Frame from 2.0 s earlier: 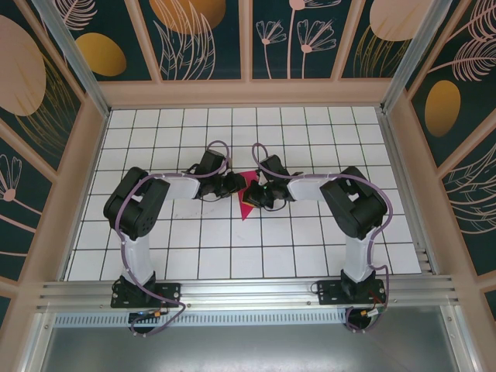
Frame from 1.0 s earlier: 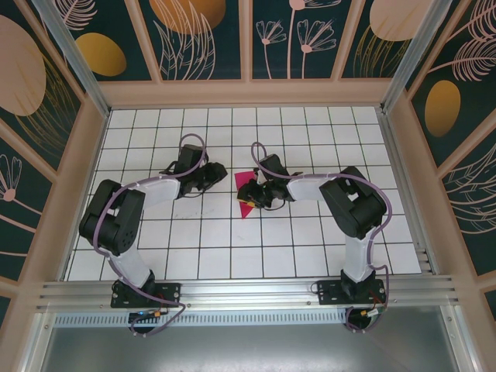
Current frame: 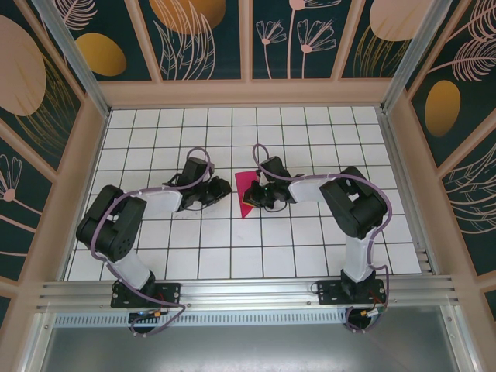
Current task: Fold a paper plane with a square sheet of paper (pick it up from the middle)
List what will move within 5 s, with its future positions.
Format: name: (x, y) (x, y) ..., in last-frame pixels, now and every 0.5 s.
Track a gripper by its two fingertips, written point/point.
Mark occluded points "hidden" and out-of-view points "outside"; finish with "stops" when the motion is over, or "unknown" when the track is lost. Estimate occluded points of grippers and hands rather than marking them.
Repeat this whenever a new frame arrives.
robot's left gripper: (228, 192)/(231, 190) (238, 195)/(238, 195) stops
robot's right gripper: (245, 201)/(245, 201) (245, 201)/(245, 201) (245, 201)/(245, 201) (245, 201)/(245, 201) (247, 202)/(247, 202) (244, 212)/(245, 212) (245, 214)/(245, 214) (246, 215)/(246, 216) (242, 215)/(242, 215) (241, 216)/(241, 216) (248, 201)/(248, 201)

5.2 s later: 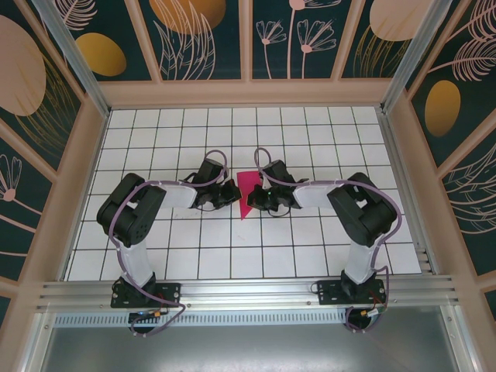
robot's left gripper: (240, 197)/(240, 197) (239, 194)/(239, 194) (241, 202)/(241, 202) (243, 213)/(243, 213) stops
robot's right gripper: (248, 203)/(249, 203) (249, 204)/(249, 204) (248, 205)/(248, 205) (248, 205)/(248, 205) (249, 202)/(249, 202) (255, 200)/(255, 200) (263, 188)/(263, 188) (247, 205)/(247, 205) (255, 198)/(255, 198) (265, 184)/(265, 184) (249, 202)/(249, 202)

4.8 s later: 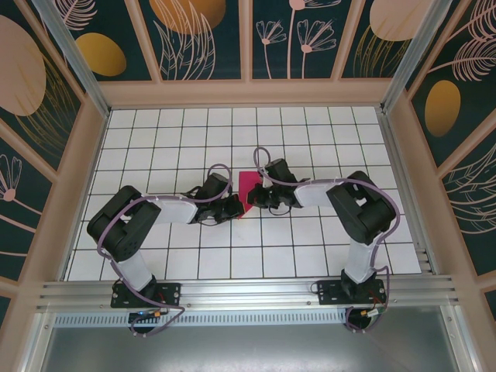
red folded paper: (250, 190) (250, 190) (250, 189) (250, 188) (250, 187) (250, 187) (250, 187) (250, 187) (250, 187) (250, 187) (258, 179)
robot's left gripper: (242, 212)/(242, 211) (244, 206)/(244, 206) (245, 210)/(246, 210) (241, 215)/(241, 215) (237, 211)/(237, 211) (246, 187)/(246, 187) (241, 192)/(242, 192) (239, 193)/(240, 192) (239, 193)/(239, 192) (239, 193)/(239, 192) (235, 181)/(243, 179)
robot's right gripper: (248, 201)/(248, 201) (250, 202)/(250, 202) (249, 202)/(250, 202) (249, 202)/(249, 202) (249, 198)/(250, 198) (263, 183)/(273, 189) (264, 186)/(274, 193) (258, 186)/(267, 193) (256, 188)/(263, 192) (255, 190)/(257, 192) (260, 183)/(261, 183)

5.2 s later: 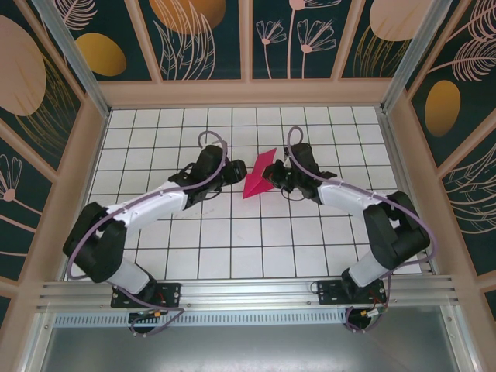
red folded paper: (262, 175) (261, 183) (260, 189) (260, 188) (260, 186) (259, 188) (258, 191) stops
robot's left gripper: (231, 171)/(242, 168) (220, 183)/(239, 185) (228, 187)/(243, 197) (239, 192)/(248, 203) (243, 192)/(249, 201) (248, 192)/(250, 195) (250, 196)/(252, 198) (250, 198)/(252, 199) (249, 199)/(251, 200) (249, 202)/(252, 203) (245, 202)/(252, 204)
robot's right gripper: (264, 175)/(264, 175) (258, 183)/(258, 184) (261, 189)/(261, 189) (261, 190)/(262, 190) (259, 188)/(259, 188) (258, 190)/(258, 190) (262, 176)/(272, 186) (265, 185)/(273, 191) (259, 189)/(266, 194) stops

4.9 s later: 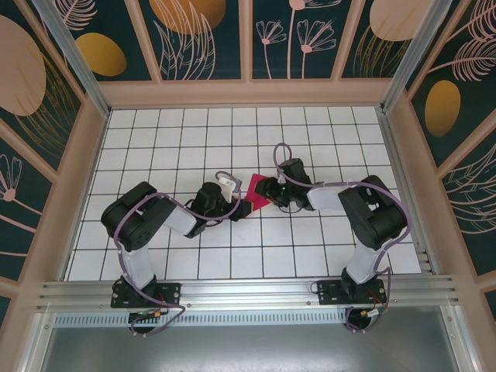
robot's left gripper: (247, 202)/(253, 204) (245, 205)/(249, 206) (247, 208)/(250, 209) (245, 206)/(248, 207) (246, 201)/(247, 202) (245, 202)/(246, 202) (244, 198)/(245, 198) (244, 200)/(245, 199) (243, 201)/(247, 201) (237, 196)/(244, 195) (236, 197)/(240, 197)
robot's right gripper: (256, 190)/(265, 196) (255, 190)/(264, 196) (255, 191)/(264, 196) (254, 191)/(263, 196) (251, 196)/(259, 202) (253, 188)/(261, 194) (253, 190)/(260, 196) (250, 193)/(257, 199) (249, 192)/(257, 198) (247, 192)/(257, 199) (245, 189)/(256, 197)

